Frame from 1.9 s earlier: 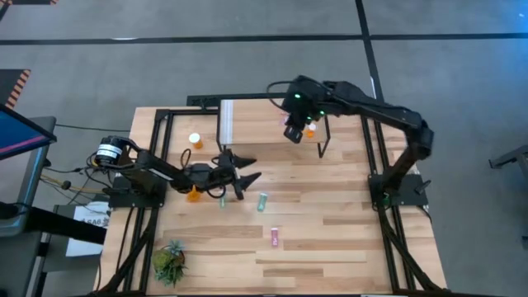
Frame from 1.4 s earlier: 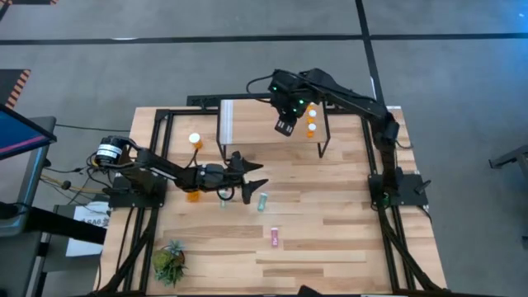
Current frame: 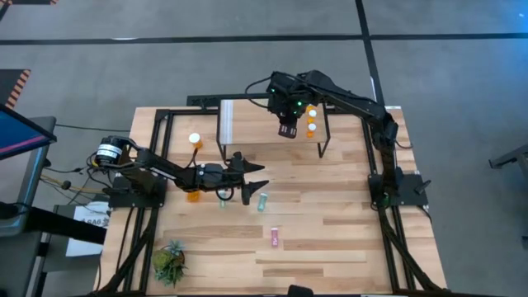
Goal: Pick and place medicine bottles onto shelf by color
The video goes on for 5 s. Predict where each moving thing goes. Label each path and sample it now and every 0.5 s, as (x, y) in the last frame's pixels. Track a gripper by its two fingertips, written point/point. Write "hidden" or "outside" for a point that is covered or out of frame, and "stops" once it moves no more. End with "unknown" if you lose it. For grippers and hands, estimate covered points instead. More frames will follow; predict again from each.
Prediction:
robot's left gripper: (265, 168)/(268, 181) (265, 168)/(268, 182) (265, 168)/(268, 182) (265, 168)/(268, 182) (265, 169)/(269, 182) (265, 169)/(269, 182) (265, 169)/(269, 182) (265, 169)/(269, 182) (266, 171)/(268, 184) (266, 176)/(267, 191) (264, 210)/(264, 226)
robot's right gripper: (284, 124)/(286, 117) (286, 120)/(289, 114) (288, 122)/(290, 116) (285, 126)/(287, 120) (285, 123)/(288, 118) (284, 122)/(286, 116) (282, 123)/(287, 115) (283, 118)/(288, 108) (288, 122)/(292, 110) (293, 203)/(290, 189) (299, 236)/(297, 223)

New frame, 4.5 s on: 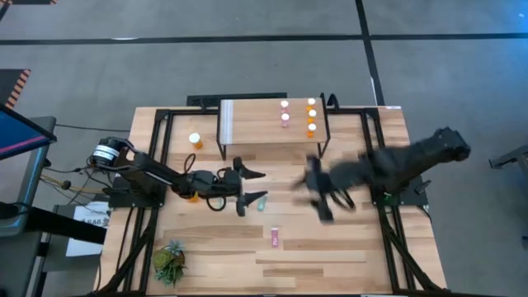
robot's left gripper: (266, 176)/(267, 191) (264, 210)/(264, 226) (273, 230)/(275, 246) (277, 226)/(279, 242) (266, 227)/(268, 242) (266, 227)/(267, 242) (266, 230)/(267, 245) (266, 234)/(267, 244) (269, 236)/(270, 241) (275, 239)/(275, 245) (268, 233)/(268, 239)
robot's right gripper: (293, 203)/(290, 189) (299, 236)/(297, 223) (293, 231)/(292, 218) stops

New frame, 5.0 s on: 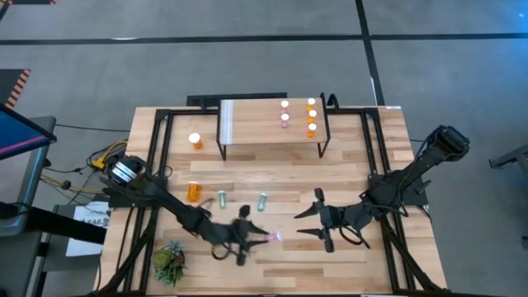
pink medicine bottle: (273, 237) (264, 224) (264, 224) (264, 223) (264, 223) (264, 223) (266, 214) (276, 179) (284, 152) (291, 130) hidden
robot's left gripper: (268, 233)/(268, 239) (261, 223)/(260, 228) (261, 222)/(260, 227) (260, 222)/(260, 228) (260, 222)/(260, 228) (260, 222)/(260, 228) (259, 216)/(259, 229) (253, 206)/(255, 219) stops
robot's right gripper: (297, 231)/(295, 218) (285, 219)/(285, 204) (271, 229)/(270, 211) (267, 230)/(266, 212) (268, 228)/(267, 213) (268, 225)/(267, 217) (270, 220)/(269, 213) (277, 184)/(279, 176) (288, 144)/(290, 137) (291, 134)/(294, 127) (286, 137)/(288, 130)

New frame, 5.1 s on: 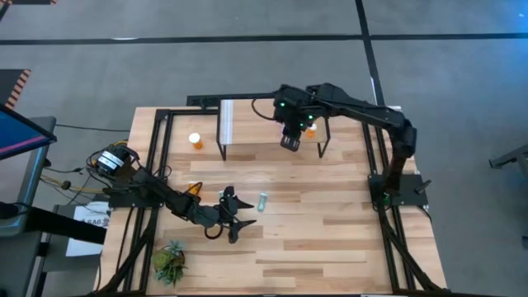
robot's left gripper: (254, 207)/(256, 220) (254, 207)/(256, 220) (253, 207)/(255, 220) (253, 207)/(255, 220) (253, 207)/(255, 220) (253, 209)/(255, 222) (254, 202)/(257, 215) (272, 170)/(279, 182) (278, 149)/(292, 160) (280, 142)/(293, 153) (279, 137)/(293, 147)
robot's right gripper: (284, 136)/(287, 129) (286, 136)/(288, 129) (287, 134)/(289, 127) (286, 135)/(289, 128) (285, 136)/(288, 127) (286, 141)/(288, 132) (293, 161)/(296, 150) (307, 165)/(312, 155) (316, 166)/(322, 155) stops

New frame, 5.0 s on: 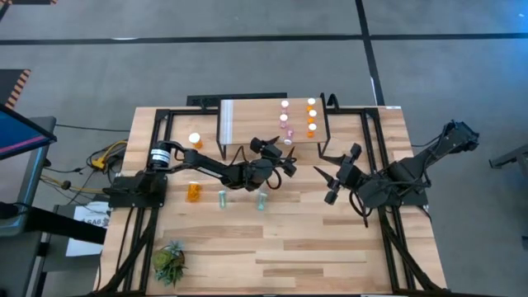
robot's left gripper: (279, 137)/(293, 147) (281, 137)/(294, 146) (284, 139)/(292, 146) (286, 144)/(292, 149) (283, 152)/(291, 160) (261, 164)/(271, 174) (231, 157)/(239, 168) stops
robot's right gripper: (314, 167)/(320, 157) (314, 167)/(320, 157) (314, 167)/(320, 157) (314, 167)/(320, 157) (312, 169)/(317, 160) (306, 172)/(312, 165) (289, 163)/(299, 156) (286, 184)/(295, 173) (284, 177)/(291, 165) (282, 158)/(293, 148) (285, 146)/(297, 138)

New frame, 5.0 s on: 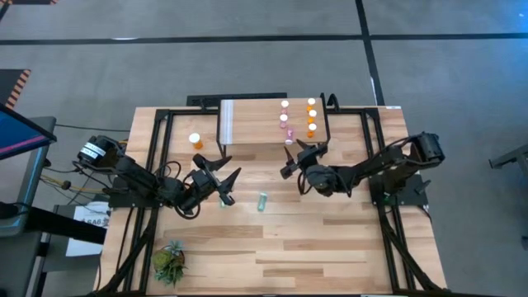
robot's right gripper: (285, 146)/(297, 138) (284, 143)/(296, 137) (279, 144)/(292, 138) (279, 143)/(292, 138) (281, 142)/(290, 138) (282, 144)/(287, 142) (276, 159)/(280, 154) (285, 152)/(291, 139) (288, 148)/(290, 135) (289, 141)/(292, 129) (289, 143)/(291, 131)

